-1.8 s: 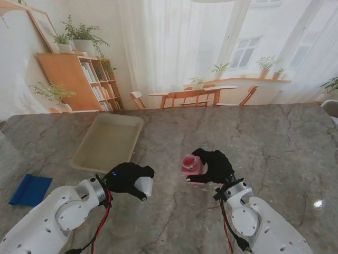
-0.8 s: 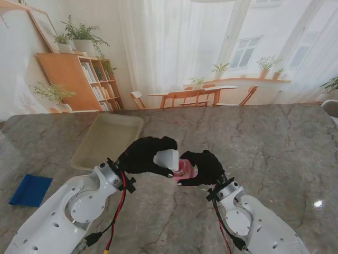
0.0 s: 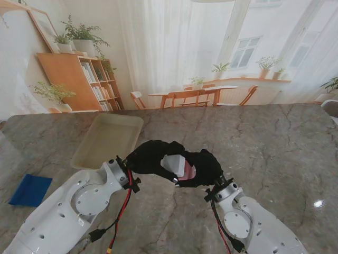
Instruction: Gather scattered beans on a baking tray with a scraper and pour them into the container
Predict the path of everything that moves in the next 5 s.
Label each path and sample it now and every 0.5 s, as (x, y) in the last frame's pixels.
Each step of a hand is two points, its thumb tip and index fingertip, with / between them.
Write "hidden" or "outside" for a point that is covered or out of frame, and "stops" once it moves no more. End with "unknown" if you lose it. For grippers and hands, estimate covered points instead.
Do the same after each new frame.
left hand: (176, 180)/(183, 153) (177, 184)/(187, 157) (179, 178)/(185, 152) (180, 180)/(190, 155) (176, 178)/(194, 166) (178, 172)/(188, 154) (180, 165)/(182, 143) (181, 168)/(182, 145) (181, 177)/(186, 155) (177, 182)/(192, 161) (177, 175)/(189, 146)

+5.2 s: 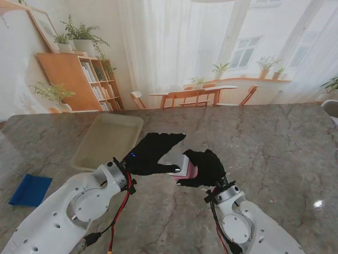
left hand: (178, 170)/(184, 135) (184, 168)/(176, 144) (190, 170)/(184, 148) (187, 177)/(192, 155) (181, 178)/(197, 163) (181, 179)/(197, 152) (186, 168)/(184, 141) (190, 170)/(185, 147) (188, 174)/(193, 153) (185, 178)/(196, 154) (185, 182)/(198, 148)

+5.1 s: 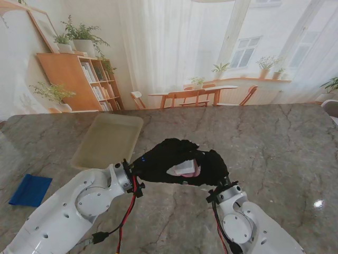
pink container: (189, 171) (189, 171) (190, 171) (192, 171) (191, 171) (193, 170) (200, 168) (210, 167) (213, 167) stops
white square lid: (184, 164) (184, 163) (186, 163) (187, 164) (187, 164) (188, 161) (196, 156) (208, 154) (214, 155) (217, 159) (217, 156)
left hand: (185, 183)/(198, 147) (190, 168)/(192, 140) (195, 174)/(194, 147) (194, 177)/(196, 150) (194, 175)/(198, 144) (185, 164)/(184, 129) (156, 150)/(147, 118) (142, 152)/(133, 125) (142, 155)/(133, 128) stops
right hand: (182, 183)/(189, 152) (182, 182)/(189, 151) (183, 183)/(190, 152) (184, 183)/(192, 152) (184, 182)/(191, 152) (185, 180)/(194, 149) (192, 175)/(205, 146) (203, 172)/(217, 145) (208, 173)/(223, 149) (210, 176)/(226, 157) (212, 178)/(226, 156)

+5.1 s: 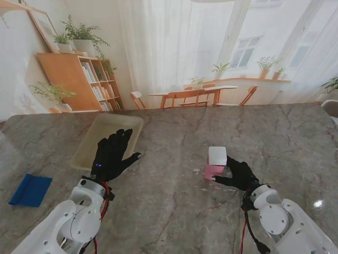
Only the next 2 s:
left hand: (140, 156)/(131, 130) (136, 156)/(128, 131) (133, 156)/(126, 132) (130, 154)/(125, 133) (127, 151)/(123, 134)
right hand: (213, 178)/(226, 156) (230, 184)/(238, 159) (240, 179)/(246, 155) (231, 160)/(237, 143) (220, 155)/(224, 141)

